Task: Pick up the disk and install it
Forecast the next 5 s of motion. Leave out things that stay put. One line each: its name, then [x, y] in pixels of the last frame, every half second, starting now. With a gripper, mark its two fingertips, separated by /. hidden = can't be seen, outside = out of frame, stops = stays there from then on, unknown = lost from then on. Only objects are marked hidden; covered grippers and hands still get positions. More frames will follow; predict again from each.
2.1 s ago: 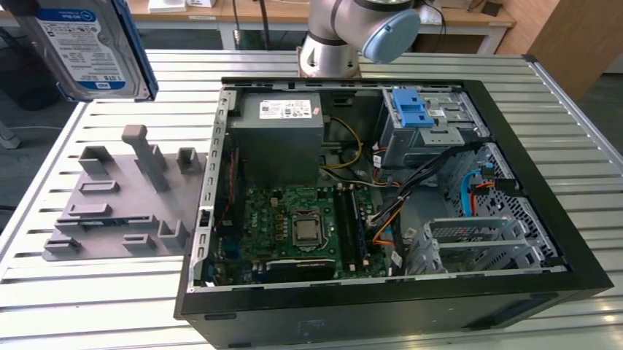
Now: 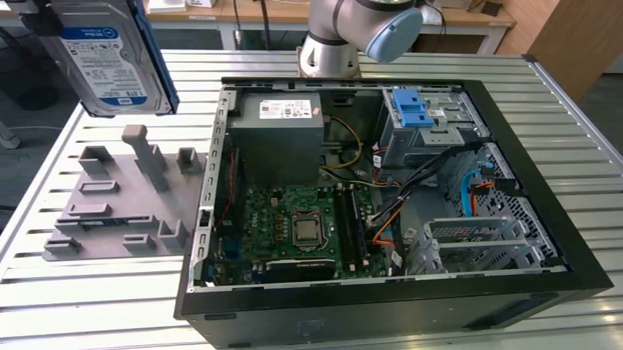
hard drive in blue caddy: [105, 52] [123, 52] [137, 52] [147, 54] [154, 54] [162, 55] [167, 56] [176, 56] [187, 56] [194, 57] [198, 58]
gripper: [66, 24]/[55, 37] [81, 25]/[70, 38] [100, 25]/[90, 38] [110, 25]/[101, 38] [117, 26]/[108, 39] [123, 26]/[115, 39] [130, 27]/[122, 40] [138, 27]/[131, 40] [151, 28]/[144, 41] [160, 28]/[154, 41] [162, 29]/[156, 42]

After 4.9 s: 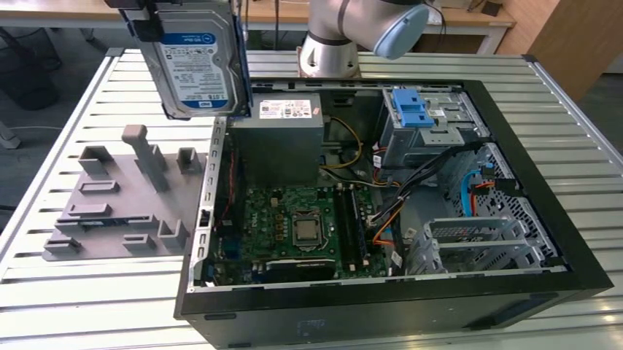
hard drive in blue caddy: [198, 57] [202, 59] [207, 61] [212, 63] [216, 66] [219, 70] [227, 72] [238, 73] [249, 74] [266, 74] [286, 74]
gripper: [162, 29]/[155, 42] [166, 31]/[160, 44] [172, 32]/[166, 45] [177, 34]/[172, 48] [180, 37]/[175, 51] [183, 40]/[178, 54] [186, 43]/[181, 57] [199, 43]/[194, 58] [216, 44]/[212, 58] [235, 44]/[233, 58] [255, 44]/[254, 58]

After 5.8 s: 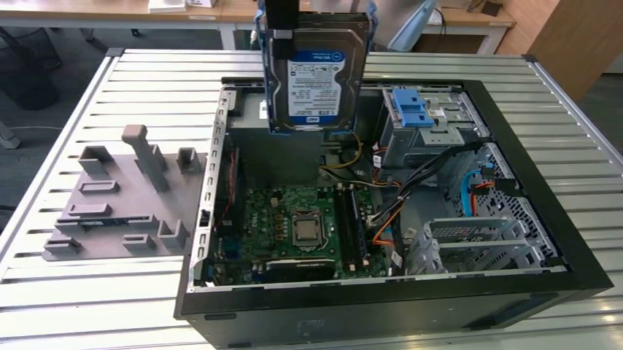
hard drive in blue caddy: [316, 74] [324, 74] [331, 74] [339, 75] [347, 75] [347, 76] [348, 83] [352, 91] [357, 99] [362, 104] [368, 109]
gripper: [285, 45]/[285, 59] [303, 45]/[304, 59] [314, 45]/[316, 59] [316, 45]/[317, 59] [316, 45]/[318, 59] [316, 46]/[318, 59] [317, 52]/[319, 66] [319, 62]/[321, 77] [323, 68]/[326, 84] [334, 69]/[337, 85] [336, 75]/[339, 92]

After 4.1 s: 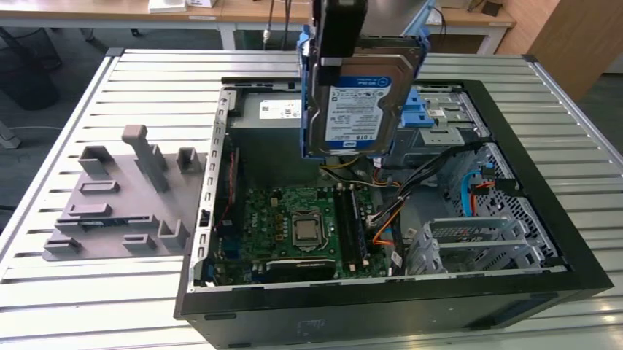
hard drive in blue caddy: [358, 100] [364, 105] [369, 110] [372, 118] [379, 124] [391, 127] [397, 133] [403, 140] [408, 147] [412, 150] [416, 154]
gripper: [326, 68]/[328, 84] [334, 69]/[337, 85] [336, 77]/[339, 94] [338, 85]/[341, 102] [343, 91]/[347, 109] [357, 92]/[361, 111] [364, 96]/[369, 114] [367, 104]/[372, 123] [370, 112]/[375, 132] [374, 116]/[379, 137] [378, 118]/[384, 138]

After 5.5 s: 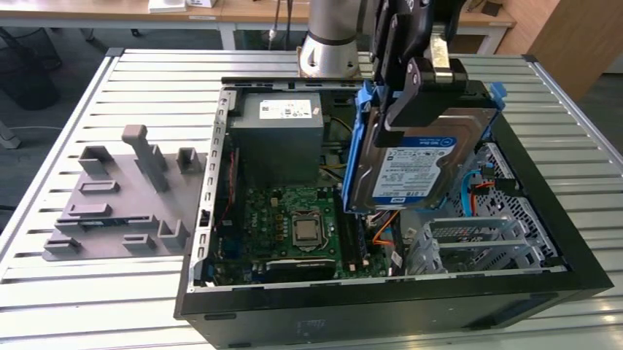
hard drive in blue caddy: [420, 157] [426, 159] [433, 161] [438, 163] [440, 166] [442, 169] [445, 171] [452, 173] [458, 176] [470, 176] [474, 177]
gripper: [380, 122]/[386, 142] [384, 124]/[389, 145] [395, 125]/[401, 146] [401, 127]/[408, 148] [404, 131]/[411, 153] [405, 133]/[412, 154] [406, 134]/[413, 156] [410, 137]/[417, 160] [420, 138]/[428, 160] [431, 138]/[439, 160] [436, 138]/[445, 160]

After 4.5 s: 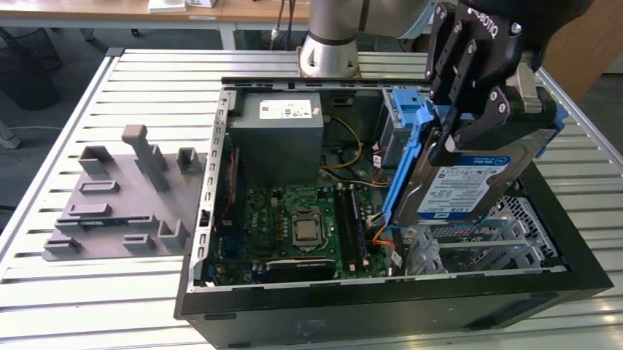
hard drive in blue caddy: [470, 176] [474, 177] [479, 180] [485, 184] [495, 185] [503, 186] [509, 187] [513, 187] [517, 187] stops
gripper: [431, 138]/[439, 160] [436, 138]/[445, 160] [439, 142]/[448, 165] [447, 146]/[457, 168] [459, 146]/[469, 169] [468, 148]/[479, 170] [474, 149]/[486, 171] [479, 150]/[491, 172] [483, 150]/[495, 172] [485, 151]/[497, 174] [488, 153]/[501, 175]

